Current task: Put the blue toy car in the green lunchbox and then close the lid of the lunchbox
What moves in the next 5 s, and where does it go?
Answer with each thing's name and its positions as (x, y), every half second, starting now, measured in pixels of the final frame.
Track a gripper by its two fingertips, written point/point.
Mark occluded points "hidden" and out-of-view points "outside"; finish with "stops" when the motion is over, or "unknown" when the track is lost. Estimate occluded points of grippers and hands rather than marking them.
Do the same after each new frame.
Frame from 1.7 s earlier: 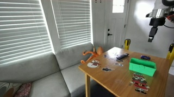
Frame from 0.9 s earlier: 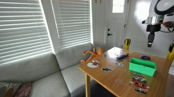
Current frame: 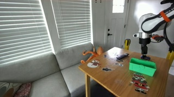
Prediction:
blue toy car: (145, 58) (146, 58) (146, 58) (147, 55) (146, 51) (143, 55) (141, 59) (141, 62) (141, 64) (141, 66) (141, 66)
gripper: (143, 54)/(144, 57) (142, 56)/(144, 59) (143, 57)/(144, 58) (144, 54)/(145, 56) (142, 49)/(143, 51) (136, 55)/(137, 57) (136, 57)/(137, 59) (137, 60)/(137, 62) (136, 62)/(137, 64) (136, 62)/(136, 64) (135, 61)/(135, 62)

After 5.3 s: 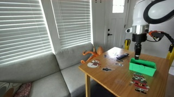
gripper: (136, 57)/(136, 59) (144, 53)/(146, 56) (144, 53)/(146, 56) (146, 57)/(152, 57) (151, 58)/(158, 57) (149, 59)/(155, 57) (148, 61)/(152, 58) (146, 62)/(150, 58) (146, 63)/(148, 58) (146, 64)/(148, 59) (147, 62)/(149, 56)

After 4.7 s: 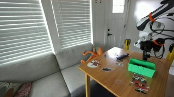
blue toy car: (140, 67) (139, 67) (138, 68) (138, 68) (137, 68) (137, 68) (136, 69) (135, 70) (134, 72) (133, 73) (133, 75)
green lunchbox with hinged lid: (142, 68) (141, 67) (140, 67) (140, 66) (140, 66) (139, 65) (138, 65) (138, 66) (137, 68) (136, 69) (136, 71)
gripper: (146, 64)/(149, 58) (147, 61)/(149, 55) (145, 59)/(147, 53) (144, 57)/(147, 50) (144, 55)/(147, 48) (142, 54)/(145, 48) (141, 53)/(144, 48) (141, 53)/(144, 49) (141, 56)/(144, 53) (139, 55)/(143, 53) (138, 56)/(143, 55)

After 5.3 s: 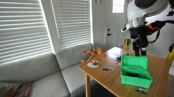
gripper: (138, 57)/(144, 56) (139, 56)/(147, 56) (140, 57)/(148, 58) (140, 58)/(149, 60) (140, 60)/(151, 63) (141, 63)/(152, 68) (141, 67)/(153, 73) (141, 71)/(154, 78) (141, 73)/(154, 81) (140, 72)/(153, 80) (135, 62)/(146, 69)

